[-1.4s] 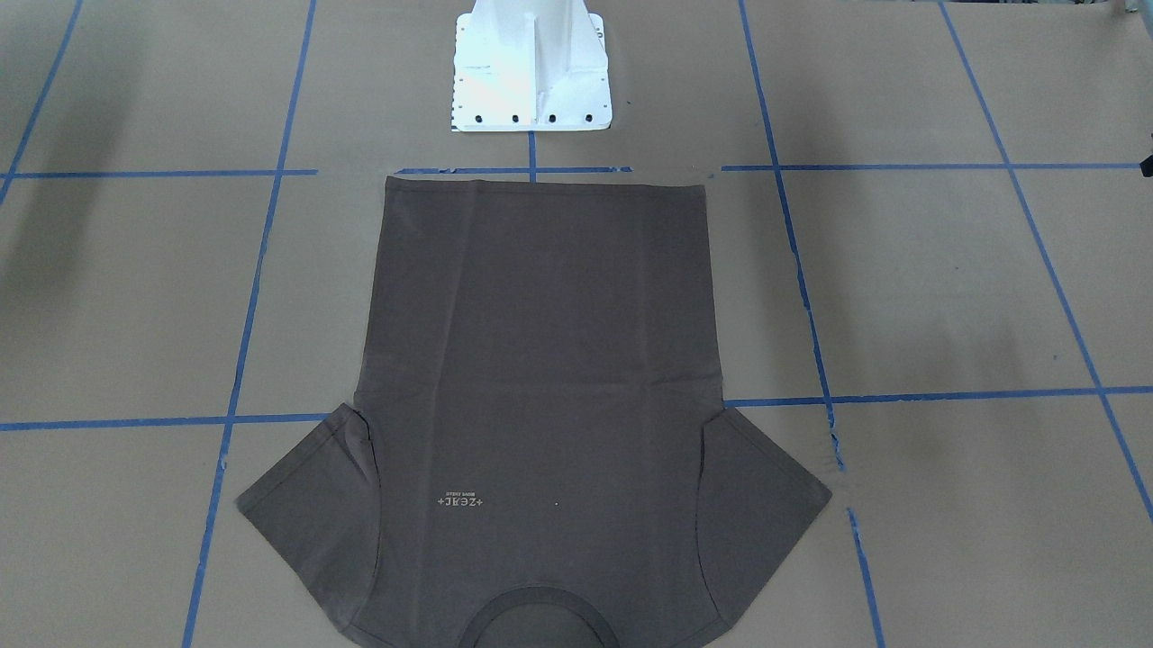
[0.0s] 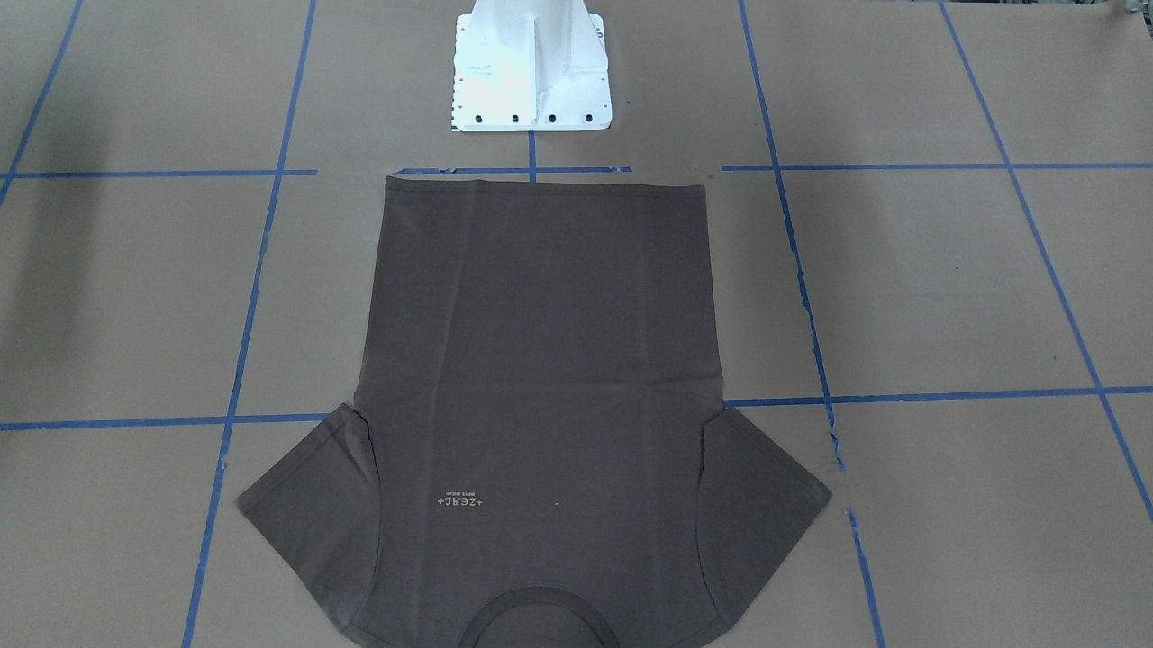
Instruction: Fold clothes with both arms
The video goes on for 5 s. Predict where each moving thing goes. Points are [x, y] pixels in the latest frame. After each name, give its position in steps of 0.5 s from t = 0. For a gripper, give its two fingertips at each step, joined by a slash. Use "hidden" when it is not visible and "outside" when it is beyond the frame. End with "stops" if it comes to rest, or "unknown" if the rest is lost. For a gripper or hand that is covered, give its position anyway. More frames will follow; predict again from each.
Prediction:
robot's right gripper: outside outside outside [215, 478]/[157, 480] [254, 489]/[203, 489] [261, 499]/[215, 499] [260, 506]/[218, 506] [260, 508]/[227, 508] [251, 508]/[250, 508] [303, 511]/[302, 511] [396, 489]/[395, 489]

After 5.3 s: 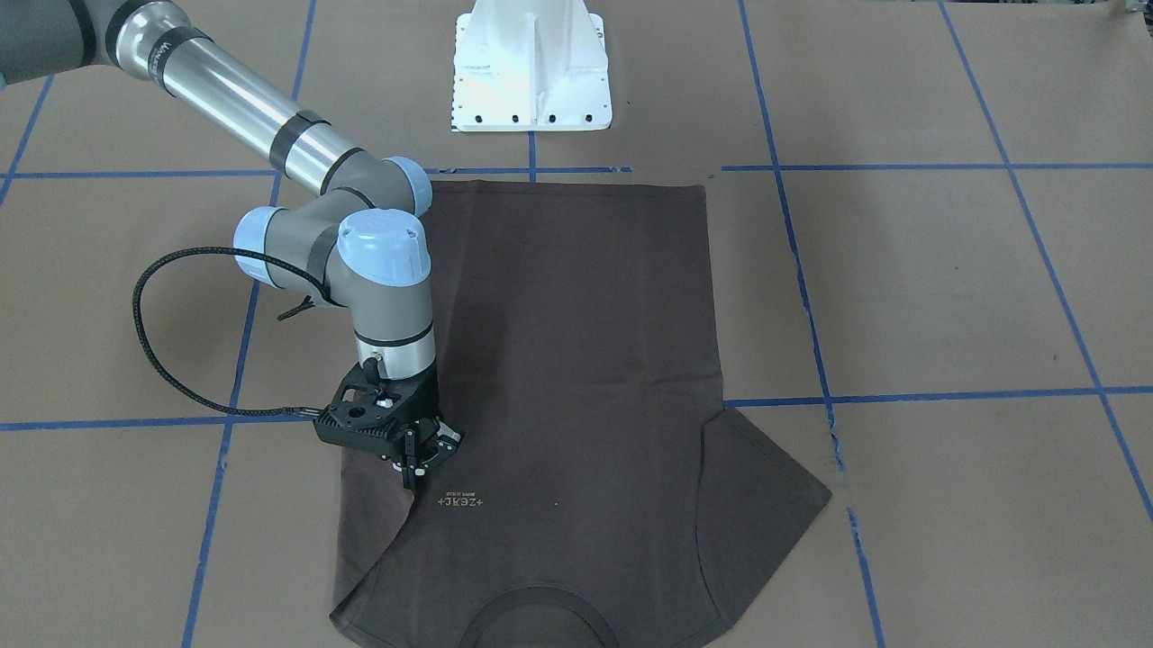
robot's left gripper: outside outside outside outside/[1145, 237] [1069, 350]/[1000, 325] [933, 430]/[897, 424] [864, 489]/[832, 488] [844, 501]/[817, 502] [842, 503]/[815, 503] [836, 500]/[812, 500] [819, 499]/[819, 499]
robot's right gripper: [415, 486]/[413, 486] [428, 494]/[427, 493] [436, 502]/[429, 500] [425, 504]/[359, 489] [234, 431]/[143, 432] [5, 372]/outside outside stops

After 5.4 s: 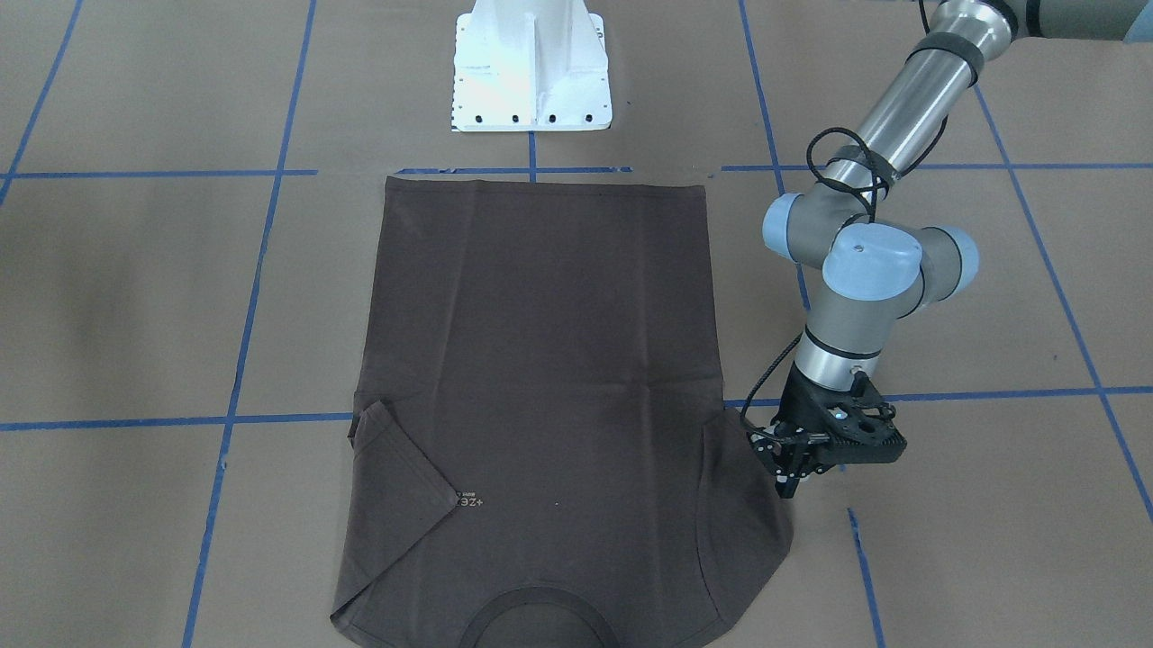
robot's left gripper: [782, 494]/[782, 494] [668, 476]/[668, 476] [658, 473]/[652, 474] [695, 419]/[631, 413] [710, 320]/[643, 307] [700, 228]/[645, 219] [696, 191]/[668, 191] [707, 191]/[680, 192] [709, 194]/[681, 195] [698, 194]/[685, 195] [687, 190]/[686, 191]
robot's right gripper: outside outside outside [44, 335]/outside [259, 248]/[189, 245] [386, 160]/[329, 157] [405, 131]/[351, 130] stops

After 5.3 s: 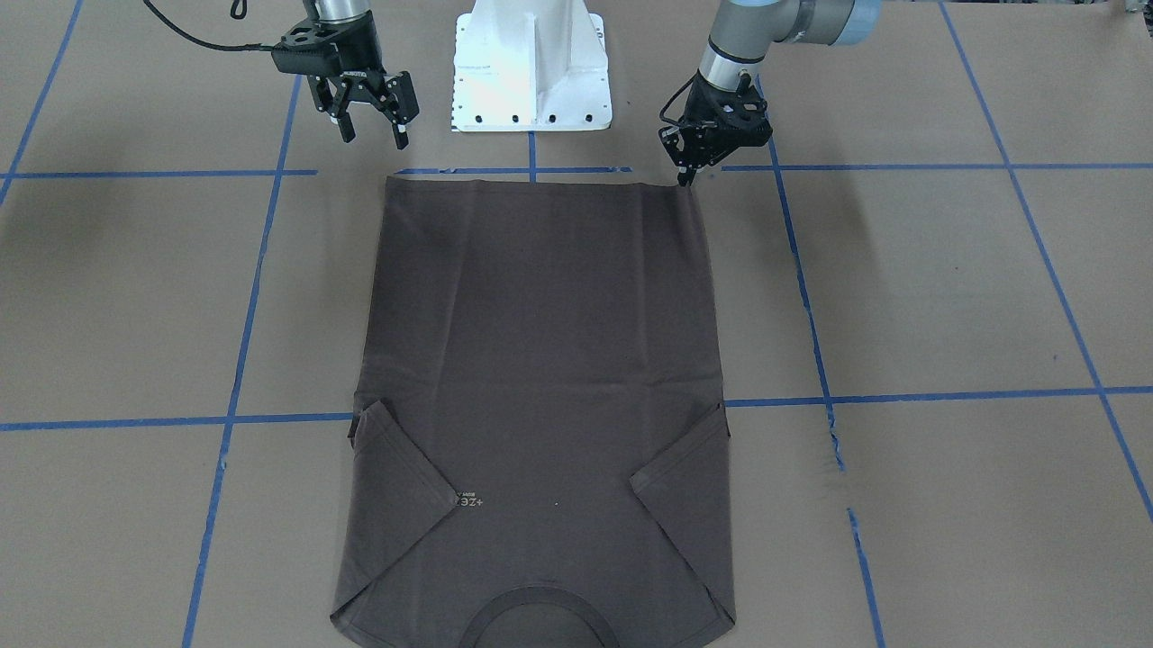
dark brown T-shirt: [539, 419] [539, 419] [539, 419] [539, 419] [539, 419] [539, 419] [539, 417] [540, 414] [541, 410] [550, 303] [553, 288]
robot's left gripper: [682, 186]/[682, 186] [677, 181]/[676, 181] [673, 179]/[672, 179] [673, 179]/[672, 179] [674, 179]/[673, 179] [674, 179]/[673, 179] [674, 178]/[673, 178] [673, 176]/[672, 176] [662, 149]/[661, 149] [680, 33]/[679, 33] [683, 63]/[682, 63]
robot's right gripper: [404, 149]/[354, 143] [412, 170]/[371, 164] [407, 179]/[374, 173] [405, 181]/[376, 176] [404, 181]/[378, 177] [403, 185]/[382, 182] [403, 189]/[378, 185] [394, 188]/[391, 188] [394, 165]/[393, 165] [370, 66]/[369, 66] [367, 72]/[366, 72]

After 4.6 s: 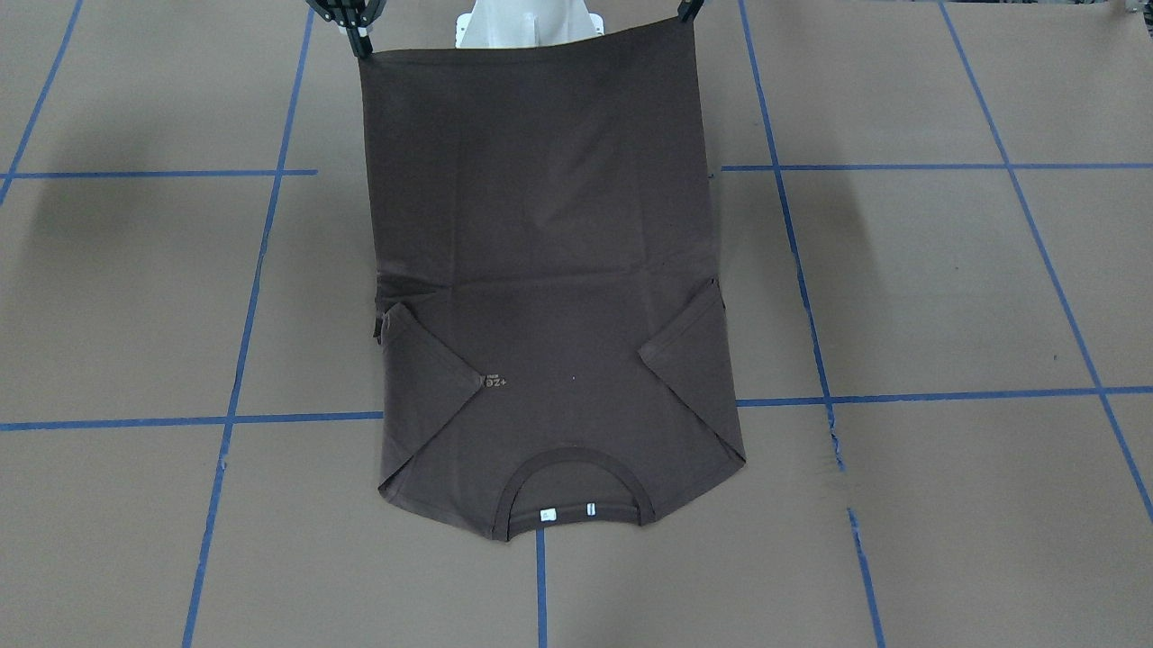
dark brown T-shirt: [551, 288] [553, 288] [554, 334] [559, 360] [564, 375] [566, 383] stops
robot's left gripper: [684, 22]/[683, 21] [685, 81]/[684, 81] [730, 200]/[729, 200] [733, 324]/[732, 324] [738, 406]/[737, 406] [747, 432]/[746, 432] [753, 433]/[746, 433] [795, 378]/[738, 370] [774, 305]/[734, 302] [739, 284]/[710, 284] [728, 278]/[705, 277]
robot's right gripper: [366, 56]/[365, 56] [371, 83]/[370, 83] [350, 172]/[349, 172] [357, 306]/[356, 306] [370, 402]/[369, 401] [366, 434]/[365, 434] [369, 439]/[357, 434] [399, 420]/[342, 406] [401, 411]/[337, 396] stops

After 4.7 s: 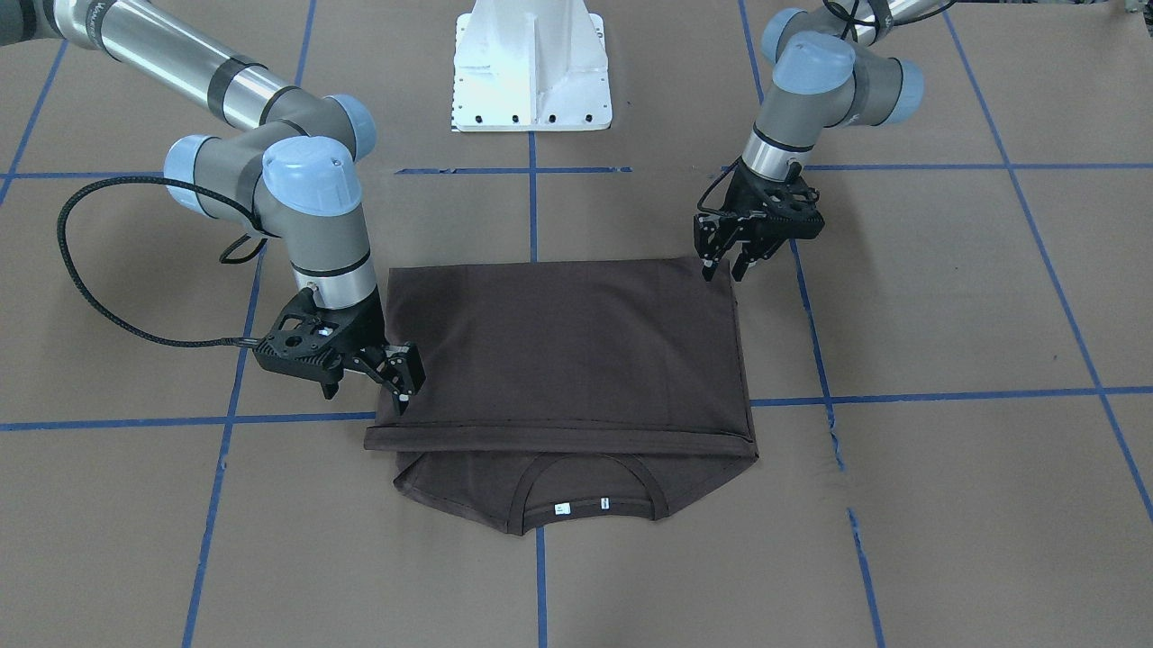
dark brown T-shirt: [566, 387] [576, 388] [587, 390] [610, 409] [652, 451] [676, 475] stops
robot's left gripper: [734, 280]/[705, 279] [721, 278]/[712, 278] [731, 279]/[730, 279] [791, 373]/[789, 373] [868, 528]/[866, 528] [895, 571]/[874, 570] [895, 532]/[821, 518] [878, 509]/[801, 493] stops
robot's right gripper: [401, 411]/[336, 397] [400, 411]/[335, 397] [400, 411]/[335, 397] [400, 411]/[336, 396] [404, 408]/[340, 394] [422, 401]/[358, 387] [505, 401]/[444, 385] [535, 407]/[482, 394] [528, 406]/[480, 395] [523, 405]/[481, 395] [510, 402]/[503, 400]

